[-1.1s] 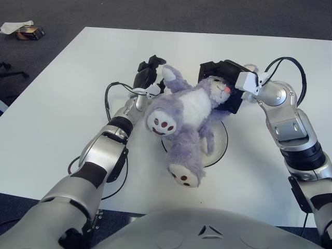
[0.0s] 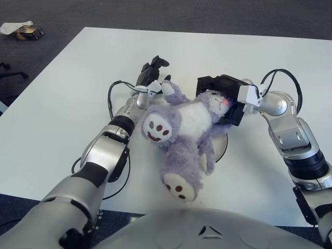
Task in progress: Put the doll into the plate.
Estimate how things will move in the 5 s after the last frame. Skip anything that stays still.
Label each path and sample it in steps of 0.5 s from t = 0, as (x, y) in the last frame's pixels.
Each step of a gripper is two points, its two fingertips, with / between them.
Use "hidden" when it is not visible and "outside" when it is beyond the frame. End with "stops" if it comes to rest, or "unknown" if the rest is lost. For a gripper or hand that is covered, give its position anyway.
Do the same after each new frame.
purple plush bunny doll: (187, 130) (187, 130) (194, 133) stops
left gripper: (170, 75)/(169, 65) (170, 74)/(169, 66) (170, 75)/(169, 68) (169, 75)/(168, 68) (169, 75)/(168, 68) (166, 73)/(164, 68) (156, 68)/(156, 63) (146, 67)/(148, 63) (140, 68)/(143, 65) (137, 69)/(139, 66) (135, 71)/(138, 69)
right gripper: (214, 123)/(197, 97) (214, 125)/(196, 92) (222, 121)/(197, 89) (237, 104)/(208, 73) (248, 85)/(219, 56) (256, 59)/(239, 40) (250, 64)/(244, 51) (258, 64)/(254, 59) (262, 72)/(260, 69) (265, 80)/(264, 76) (260, 89)/(260, 86)

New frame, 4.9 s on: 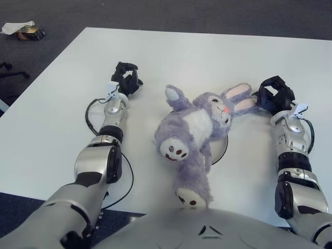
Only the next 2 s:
left gripper: (135, 70)/(137, 68) (136, 75)/(138, 72) (137, 80)/(141, 77) (140, 82)/(143, 79) (142, 83)/(145, 80)
right gripper: (261, 88)/(260, 85) (257, 94)/(257, 90) (254, 99)/(255, 95) stops

